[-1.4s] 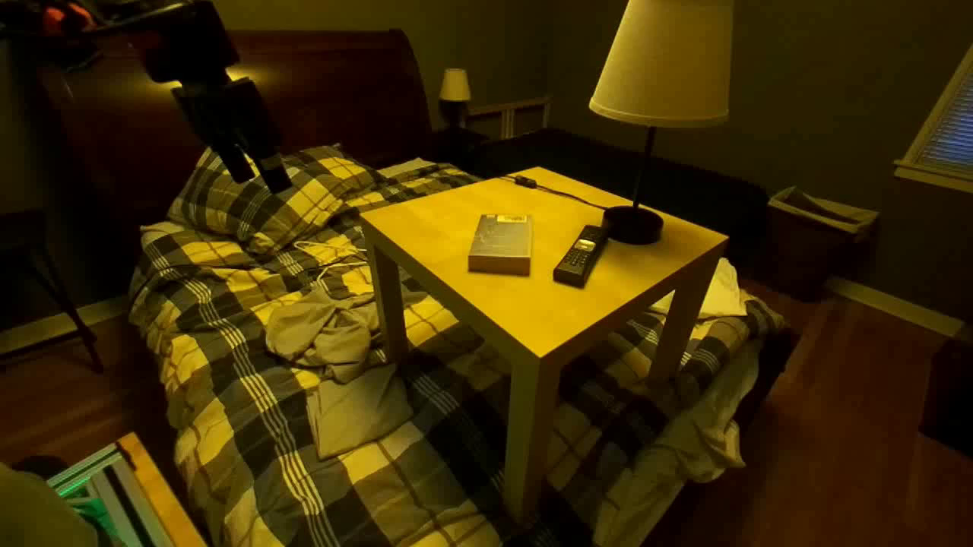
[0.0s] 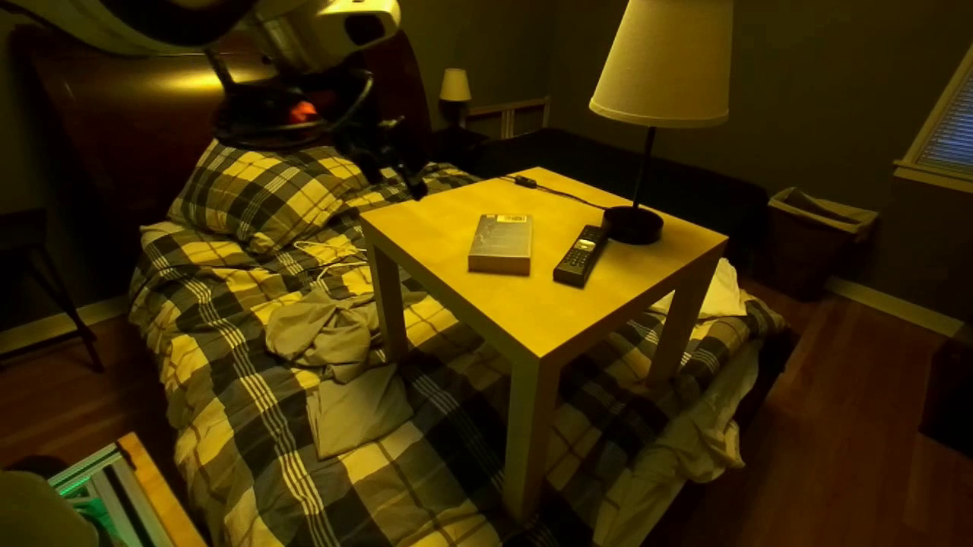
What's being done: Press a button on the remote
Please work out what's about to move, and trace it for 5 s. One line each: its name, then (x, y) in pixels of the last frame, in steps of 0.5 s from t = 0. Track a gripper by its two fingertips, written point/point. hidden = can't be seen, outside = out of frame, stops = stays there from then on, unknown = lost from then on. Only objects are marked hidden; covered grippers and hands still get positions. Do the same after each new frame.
gripper: (419, 197)/(377, 183) (512, 226)/(483, 214) (549, 236)/(545, 235) (572, 244)/(572, 244) (586, 254)/(585, 254) (587, 257)/(587, 256) (587, 256)/(587, 255) (585, 259)/(585, 258) (585, 259)/(585, 259) (576, 256)/(575, 256) (573, 256)/(572, 256)

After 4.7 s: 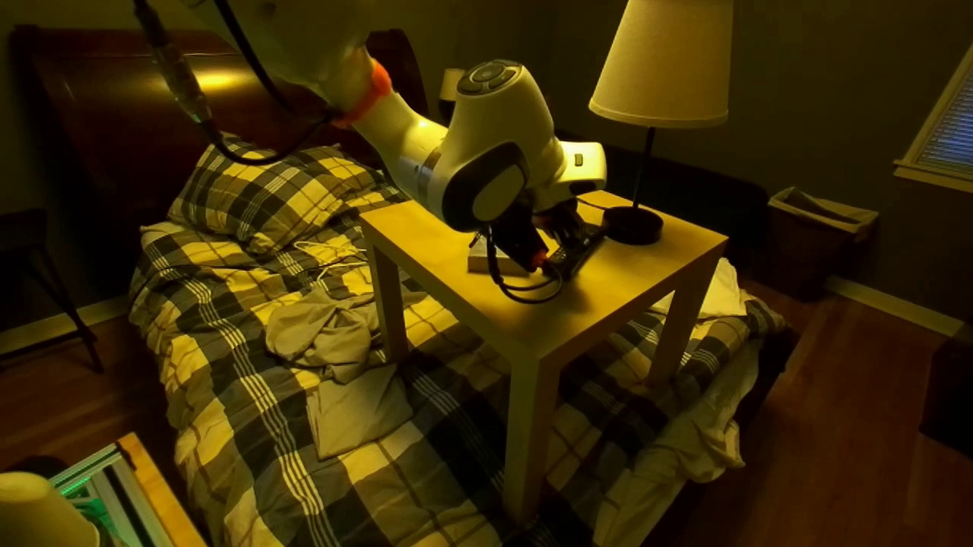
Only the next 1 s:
gripper: (573, 256)/(573, 255) (573, 255)/(572, 255) (578, 213)/(578, 213)

